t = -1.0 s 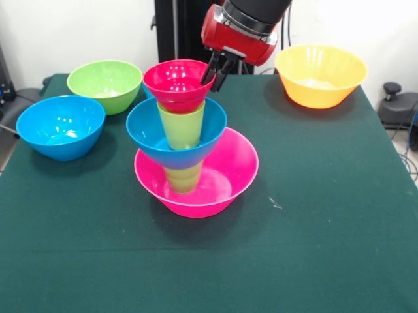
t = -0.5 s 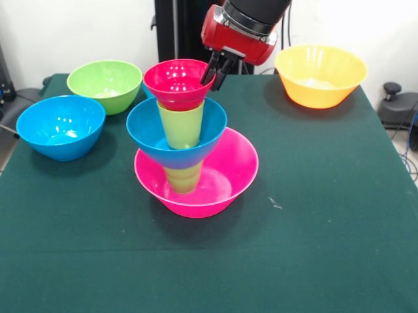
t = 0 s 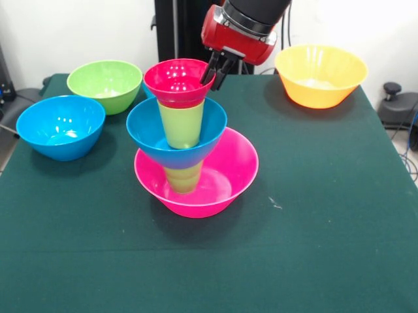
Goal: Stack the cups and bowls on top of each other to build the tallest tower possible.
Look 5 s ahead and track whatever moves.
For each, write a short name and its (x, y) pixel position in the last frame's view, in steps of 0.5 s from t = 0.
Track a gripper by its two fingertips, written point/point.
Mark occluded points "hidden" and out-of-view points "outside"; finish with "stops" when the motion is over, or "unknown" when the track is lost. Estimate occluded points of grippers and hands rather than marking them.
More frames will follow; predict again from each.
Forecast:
gripper: (210, 89)/(210, 89) (210, 89)/(210, 89) (222, 94)/(198, 85) (221, 94)/(197, 85) (226, 86)/(202, 76) (243, 39)/(217, 27) (252, 19)/(225, 7) (269, 24)/(242, 13) (281, 26)/(254, 16) (284, 27)/(257, 17) (286, 27)/(259, 18)

